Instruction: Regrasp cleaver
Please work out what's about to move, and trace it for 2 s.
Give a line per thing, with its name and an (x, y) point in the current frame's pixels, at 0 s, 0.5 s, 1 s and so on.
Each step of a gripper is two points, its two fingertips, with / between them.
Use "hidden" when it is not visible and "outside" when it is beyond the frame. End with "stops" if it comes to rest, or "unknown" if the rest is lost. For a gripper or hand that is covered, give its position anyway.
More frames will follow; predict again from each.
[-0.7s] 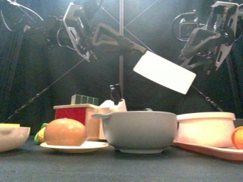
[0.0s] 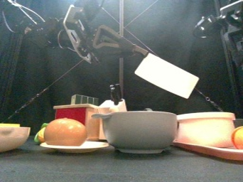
cleaver with black handle: (162, 73) (173, 65) (183, 58) (189, 60) (196, 62)
left gripper: (135, 48)/(133, 53) (141, 43)/(140, 48) (148, 40)/(146, 45) (154, 43)/(152, 48) (160, 46)/(158, 51)
right gripper: outside outside (227, 59)/(228, 57) (225, 62)/(226, 60) (223, 66)/(223, 63)

